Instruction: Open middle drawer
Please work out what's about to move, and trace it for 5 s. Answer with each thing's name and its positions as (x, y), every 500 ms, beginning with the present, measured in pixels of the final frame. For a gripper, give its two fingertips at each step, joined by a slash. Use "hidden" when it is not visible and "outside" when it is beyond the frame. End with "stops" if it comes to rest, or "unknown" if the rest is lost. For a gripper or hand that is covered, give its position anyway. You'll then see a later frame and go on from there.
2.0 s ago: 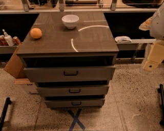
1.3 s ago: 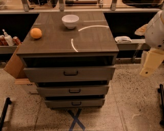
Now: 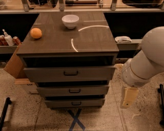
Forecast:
robot gripper: (115, 66)/(125, 107) (109, 71)/(117, 111) (104, 76)/(112, 113) (100, 80)/(108, 115) (97, 83)/(105, 115) (94, 86)/(103, 117) (93, 87)/(101, 116) (93, 87)/(100, 113) (92, 87)/(98, 112) (92, 85)/(96, 110) (91, 84)/(95, 109)

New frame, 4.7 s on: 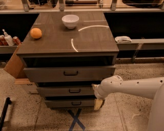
gray drawer with black handle: (73, 89) (73, 89) (73, 89) (73, 90) (73, 93) (73, 97) stops
robot gripper: (92, 85)/(96, 110) (91, 84)/(94, 108) (90, 83)/(93, 106) (90, 87)/(90, 102) (90, 94)/(90, 99) (91, 100)/(91, 106) (91, 101)/(91, 106) (91, 100)/(91, 107) (90, 96)/(92, 110) (91, 90)/(96, 116) (91, 92)/(96, 118)

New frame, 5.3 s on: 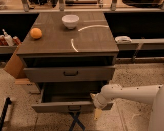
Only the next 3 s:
gray drawer with black handle: (73, 97) (73, 98) (73, 99) (73, 101) stops
robot gripper: (90, 94)/(95, 120) (90, 99)/(93, 117) (89, 103)/(90, 112) (90, 107)/(91, 115) (90, 109)/(91, 117) (90, 109)/(91, 117) (92, 105)/(94, 118)

